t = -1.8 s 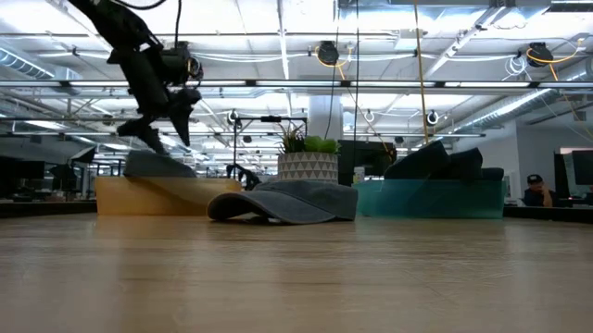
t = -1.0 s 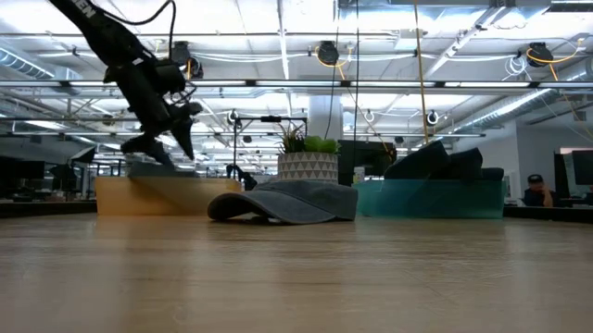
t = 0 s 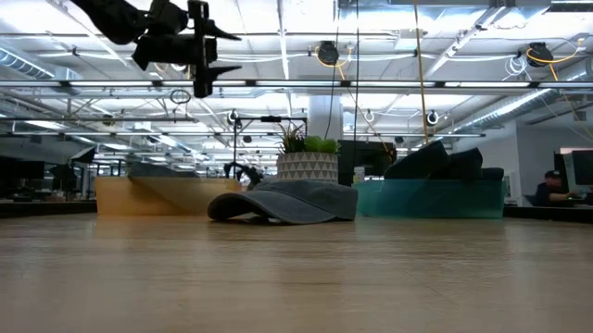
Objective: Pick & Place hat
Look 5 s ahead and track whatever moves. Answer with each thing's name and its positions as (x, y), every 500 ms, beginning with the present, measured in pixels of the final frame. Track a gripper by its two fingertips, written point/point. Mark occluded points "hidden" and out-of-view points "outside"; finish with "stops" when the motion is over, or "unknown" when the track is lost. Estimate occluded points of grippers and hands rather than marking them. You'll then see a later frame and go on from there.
robot's left gripper: (241, 67)/(240, 41) (247, 26)/outside outside outside outside outside (214, 19)/outside (200, 59)/(201, 28) (185, 54)/(179, 33) (185, 70)/(157, 65) (209, 96)/(174, 99)

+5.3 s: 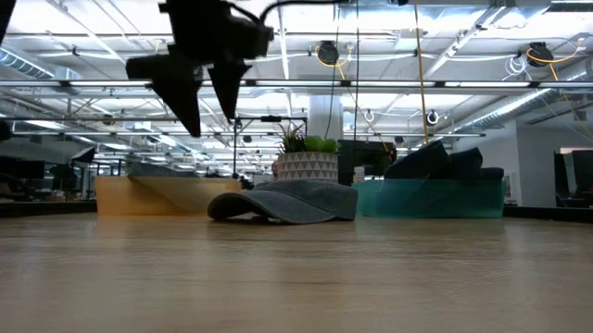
gray baseball cap: (285, 202) (285, 202) (287, 202) (287, 202) (286, 201) (288, 161) (292, 87) (290, 28) (291, 4) (301, 1) (310, 0)
robot's left gripper: (226, 117)/(195, 133) (237, 158)/(216, 184) (251, 171)/(240, 208) (244, 191)/(242, 197) (243, 194)/(243, 195) (249, 146)/(249, 147) (243, 41)/(243, 41) outside outside outside outside

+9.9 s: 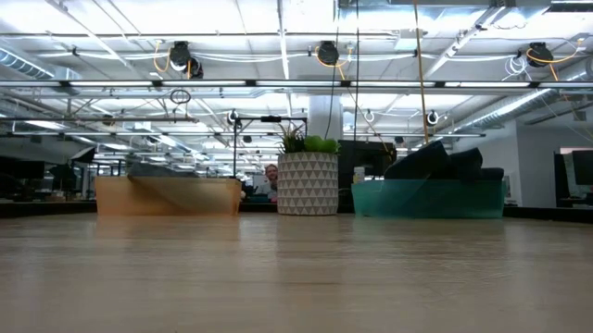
gray baseball cap: hidden hidden hidden hidden hidden hidden hidden hidden (241, 0) (205, 1) (180, 14)

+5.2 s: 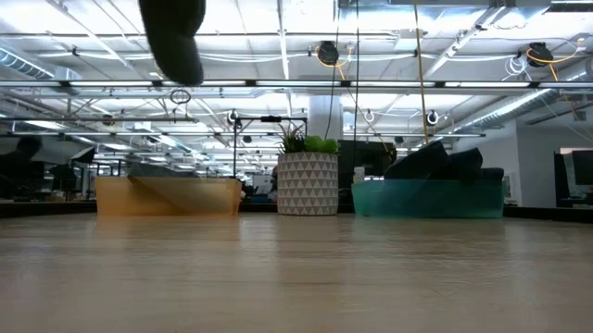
gray baseball cap: (172, 20) (170, 58) (164, 70) (164, 116) (184, 139) (179, 143) (174, 148) (176, 151) (187, 152) (172, 168) (167, 170)
robot's left gripper: outside outside outside (168, 58)/(168, 57) (181, 88)/(181, 88) (181, 113)/(181, 113) (171, 118)/(171, 118) (191, 113)/(192, 113) (180, 118)/(181, 118) (152, 156)/(152, 156) (155, 156)/(160, 156)

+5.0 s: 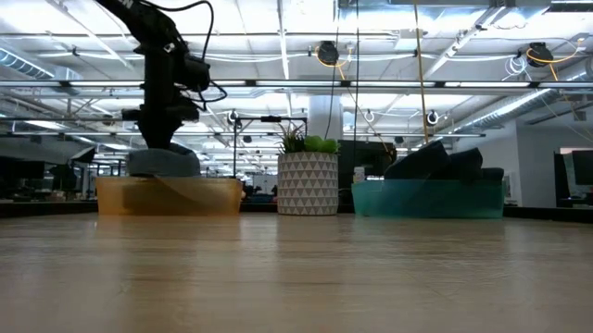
robot's left gripper: (155, 156)/(160, 156) (160, 124)/(185, 119) (186, 135)/(213, 129) (185, 181)/(214, 182) (182, 182)/(211, 183) (186, 140)/(214, 132) (189, 123)/(216, 110) (196, 100)/(218, 79) (213, 17)/outside outside outside

